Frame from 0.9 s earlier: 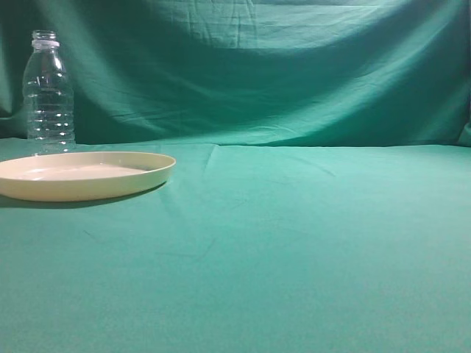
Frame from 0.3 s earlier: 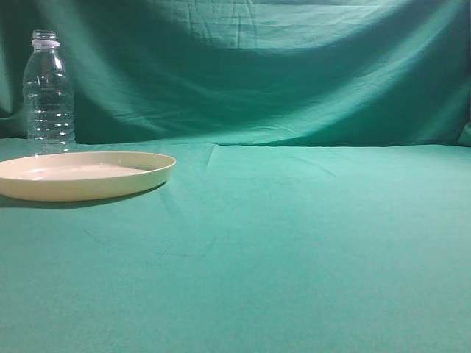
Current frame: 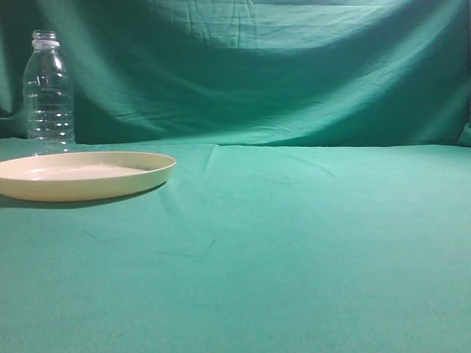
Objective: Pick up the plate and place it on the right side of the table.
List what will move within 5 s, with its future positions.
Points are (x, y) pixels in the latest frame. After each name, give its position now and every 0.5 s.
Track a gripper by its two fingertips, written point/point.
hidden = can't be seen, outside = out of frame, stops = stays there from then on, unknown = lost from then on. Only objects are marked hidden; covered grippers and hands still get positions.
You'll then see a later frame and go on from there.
cream round plate: (80, 176) (80, 176) (80, 176) (80, 176) (80, 176) (80, 176) (80, 176) (85, 167) (110, 123) (141, 76) (352, 21)
black robot gripper: outside outside outside outside outside (187, 89)/(204, 92) (139, 147)/(191, 145) (141, 162)/(195, 157) (170, 107)/(200, 103) (204, 47)/(212, 44) outside

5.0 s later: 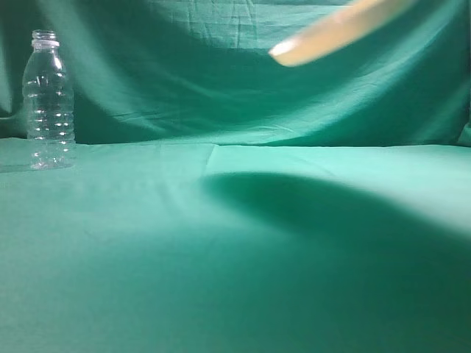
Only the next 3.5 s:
cream round plate: (352, 21) (435, 140) (444, 157) (453, 174) (455, 178) stops

